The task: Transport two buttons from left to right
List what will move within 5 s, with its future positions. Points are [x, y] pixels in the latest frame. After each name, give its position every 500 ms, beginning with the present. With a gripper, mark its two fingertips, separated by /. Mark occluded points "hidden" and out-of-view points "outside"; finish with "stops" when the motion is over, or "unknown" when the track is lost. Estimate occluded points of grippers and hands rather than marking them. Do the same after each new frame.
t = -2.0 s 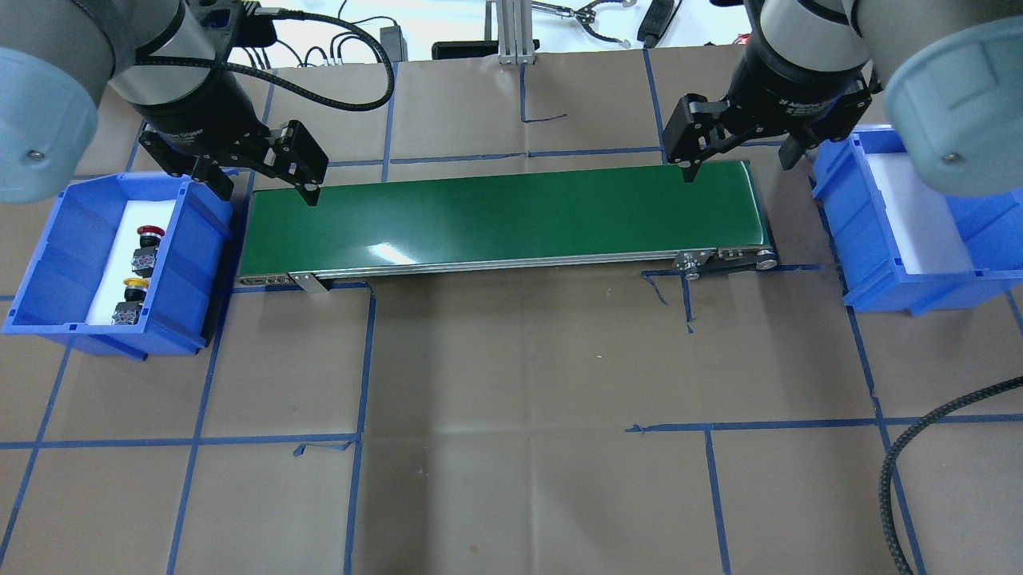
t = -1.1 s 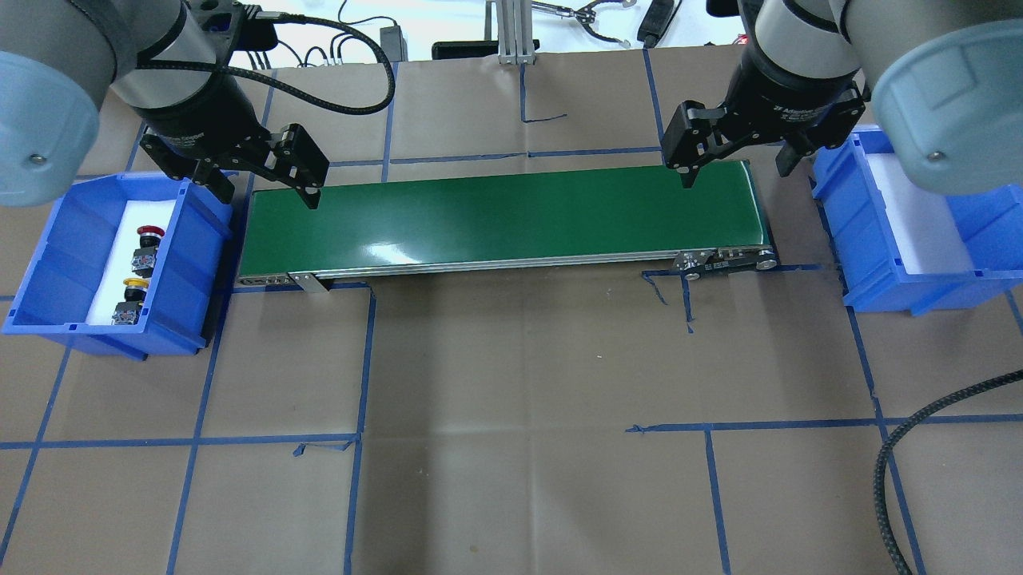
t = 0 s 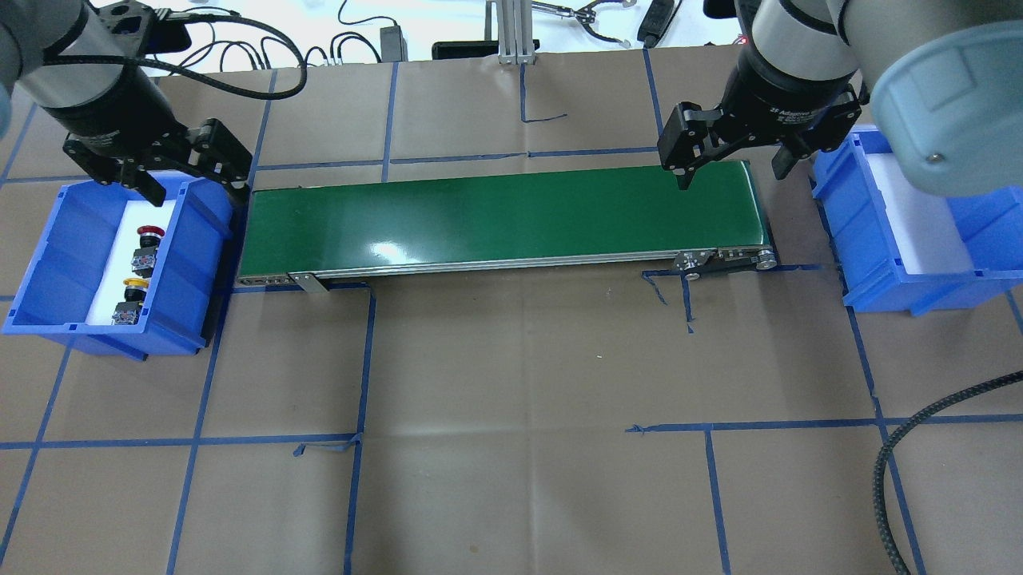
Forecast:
yellow-capped push button: [131, 300] [131, 300] [131, 300] [131, 300] [131, 300] [131, 300] [131, 300] [124, 297] [96, 282] [68, 267] [50, 246]
robot's left gripper: [165, 199]/[242, 197] [49, 216]/[123, 214] outside/[56, 233] [18, 240]/[81, 240] [68, 262]/[125, 261] [99, 281]/[152, 280] [106, 293]/[159, 292] [113, 300]/[162, 298] [129, 303]/[153, 302] [96, 287]/[121, 286] [34, 243]/[62, 243]

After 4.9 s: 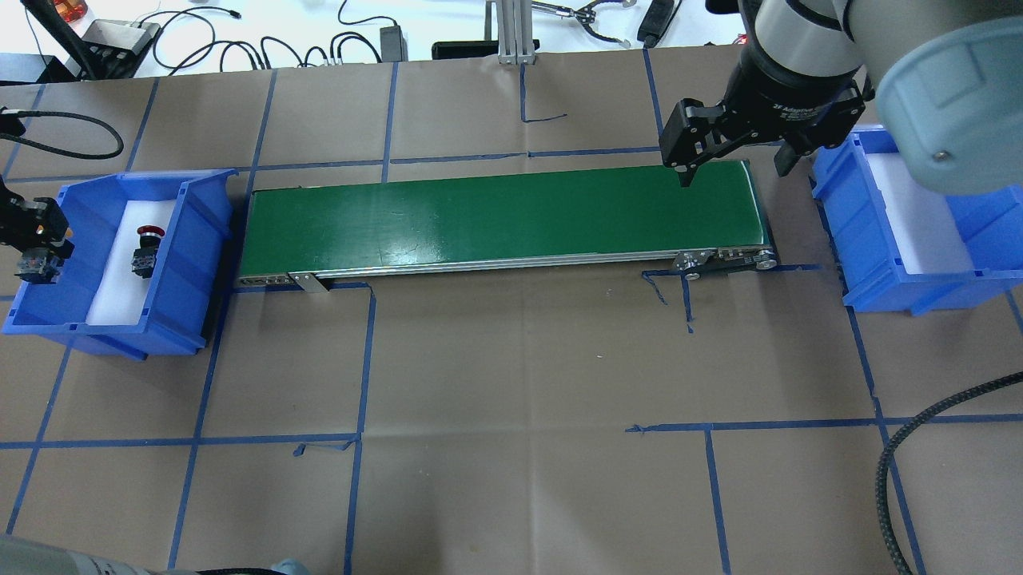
yellow-capped push button: [45, 254] [97, 206] [214, 187] [289, 198] [316, 213] [327, 218] [341, 220] [354, 219] [368, 219] [381, 217] [395, 216]
robot's left gripper: [38, 251]/[66, 250] [90, 202]/[119, 201] [208, 182]/[236, 179] [282, 196]/[309, 194] [306, 211]/[331, 210] [308, 211]/[335, 210] [277, 186]/[335, 184] [241, 160]/[307, 157] [139, 157]/[205, 154] [26, 188]/[90, 188] [35, 207]/[93, 206]

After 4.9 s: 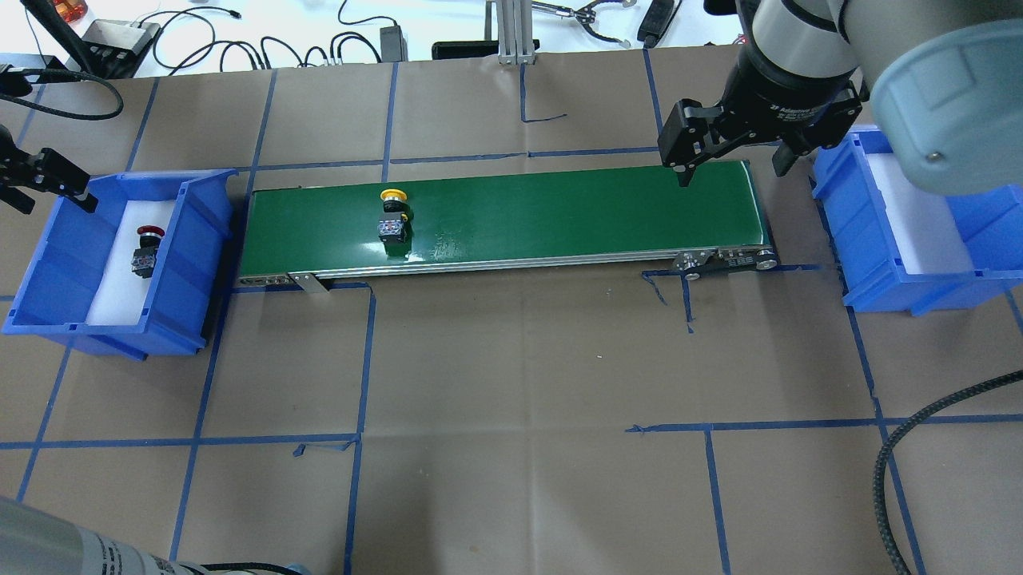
yellow-capped push button: [393, 216] [407, 215] [421, 214] [435, 214] [450, 213] [465, 211] [479, 210] [493, 209] [509, 208] [523, 208] [539, 207]
red-capped push button: [147, 251] [147, 251] [147, 251] [147, 251] [147, 251] [146, 250] [133, 239] [104, 219] [71, 190] [128, 163] [209, 168]
robot's left gripper: [31, 206]/[90, 205] [68, 212]/[124, 213] [96, 230]/[150, 232] [110, 239]/[162, 240] [118, 245]/[170, 245] [132, 248]/[168, 248] [131, 240]/[154, 240] [98, 219]/[122, 219] [60, 189]/[86, 189] [120, 158]/[146, 160] [213, 159]/[239, 161]

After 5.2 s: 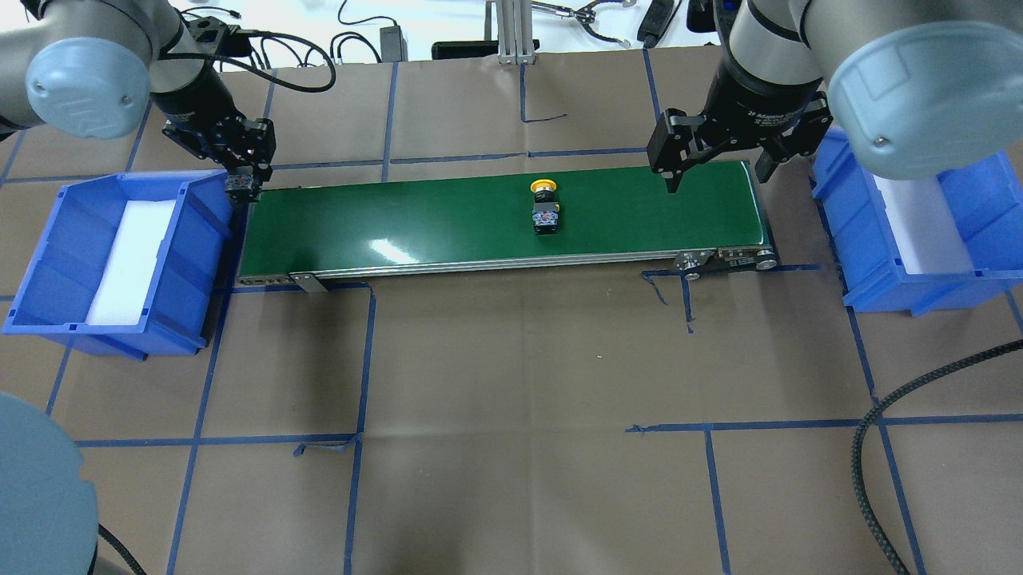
yellow-capped push button: [545, 206] [559, 205] [575, 204] [590, 204] [604, 203] [620, 202] [634, 200] [650, 200] [671, 198] [738, 167] [895, 111]
red-capped push button: [245, 176] [271, 207] [284, 217] [296, 220] [314, 222] [329, 221] [343, 220] [359, 219] [374, 218] [388, 217] [401, 216]
robot's left gripper: [240, 173]/[266, 175] [266, 206]/[291, 208] [279, 218]/[302, 220] [272, 209]/[307, 211] [235, 168]/[293, 171] [224, 173]/[292, 172] [228, 187]/[305, 187] [228, 202]/[305, 202] stops
robot's right gripper: [673, 184]/[755, 176] [662, 175]/[740, 167] [656, 184]/[730, 177] [651, 186]/[722, 179] [638, 173]/[705, 167] [623, 162]/[684, 157] [606, 174]/[663, 171] [626, 196]/[682, 193] [649, 210]/[693, 208] [704, 187]/[731, 186] [877, 116]/[908, 112]

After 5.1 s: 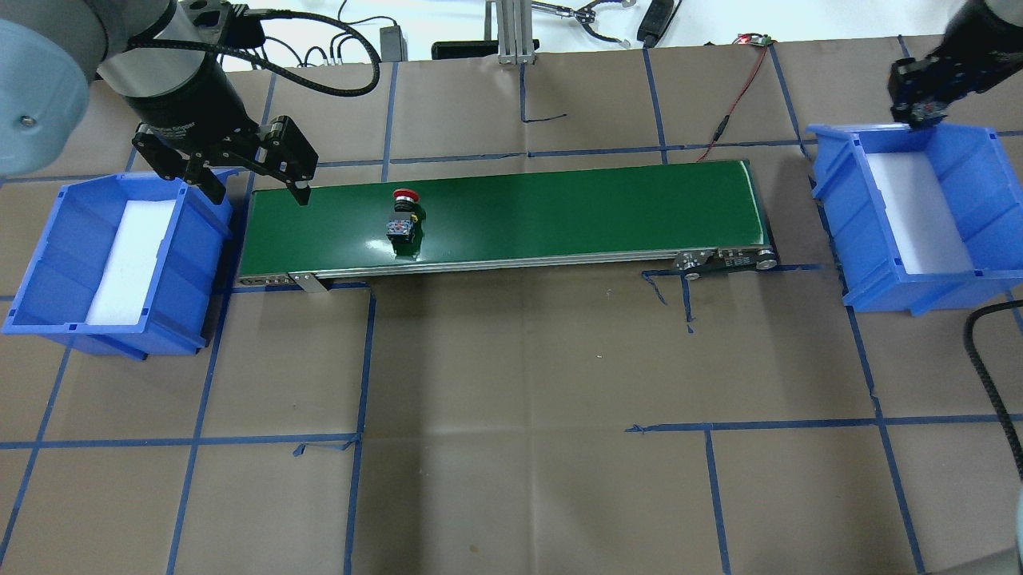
yellow-capped push button: [921, 102] [968, 163] [946, 197] [927, 221] [914, 235] stops
red-capped push button: [403, 216] [418, 215] [434, 214] [448, 214] [463, 212] [477, 211] [491, 210] [505, 209] [518, 209] [531, 208] [544, 207]
robot's right gripper: [902, 116]/[933, 112] [955, 181]/[981, 177] [931, 211]/[957, 207] [913, 234]/[938, 230] [901, 249]/[926, 245] [898, 244]/[935, 239] [906, 227]/[968, 219] [933, 140]/[1005, 133] [877, 112]/[954, 100] [754, 124]/[833, 120] [708, 143]/[785, 142]

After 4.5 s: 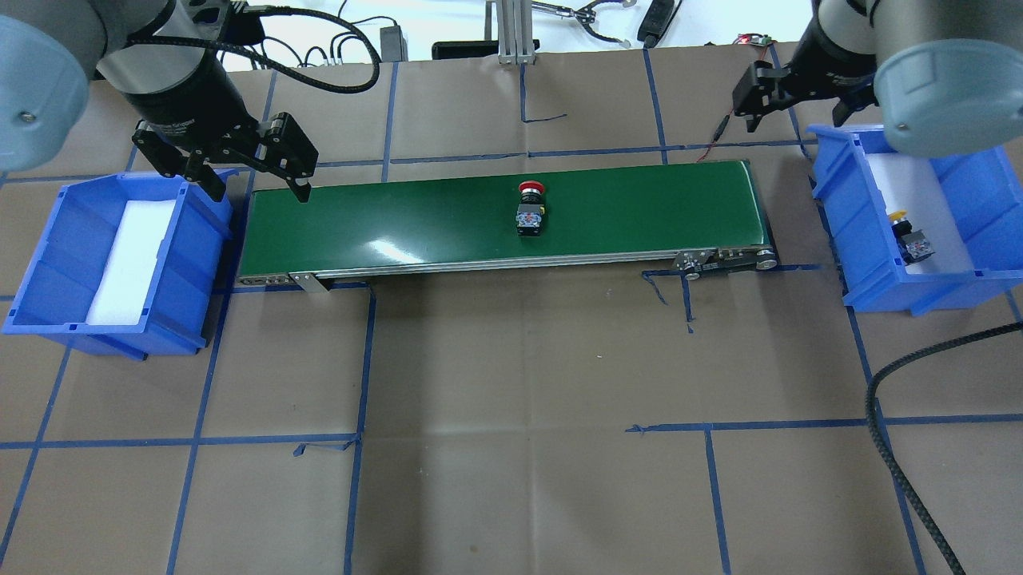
red-capped push button: [531, 208] [545, 207] [558, 206] [572, 206] [586, 205] [599, 203] [611, 203] [624, 202] [639, 202] [664, 190] [720, 151]
robot's right gripper: [753, 124]/[832, 120] [708, 143]/[785, 143] [694, 161]/[766, 162] [667, 161]/[732, 163] [649, 164]/[711, 168] [633, 175]/[692, 180] [614, 185]/[673, 189] [611, 191]/[668, 195] [614, 199]/[667, 203] [641, 206]/[666, 207] [694, 161]/[722, 161]

